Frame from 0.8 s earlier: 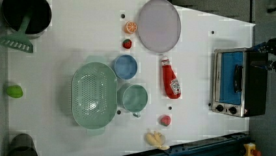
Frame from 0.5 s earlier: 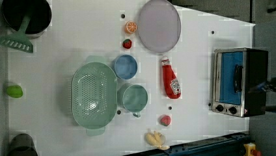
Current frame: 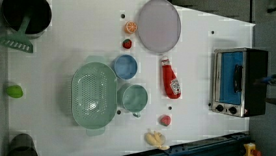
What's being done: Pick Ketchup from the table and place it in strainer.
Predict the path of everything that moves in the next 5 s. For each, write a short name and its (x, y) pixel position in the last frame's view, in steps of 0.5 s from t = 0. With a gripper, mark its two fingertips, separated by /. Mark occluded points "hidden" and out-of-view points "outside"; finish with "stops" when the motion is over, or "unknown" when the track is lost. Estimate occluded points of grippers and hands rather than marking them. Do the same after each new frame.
red ketchup bottle: (171, 79) (171, 79) (171, 79) (171, 79) (171, 79) (175, 79) (196, 74) (202, 65) (151, 81) (112, 96) (102, 98)
black robot gripper: (253, 83)/(261, 83) (199, 78)/(214, 87) (186, 81)/(201, 88) (173, 84)/(187, 89) (163, 86)/(177, 89) (166, 89)/(179, 91) (185, 85)/(198, 86) (187, 77)/(200, 80) (135, 95)/(150, 97) (97, 110)/(112, 110) (94, 108)/(109, 109)

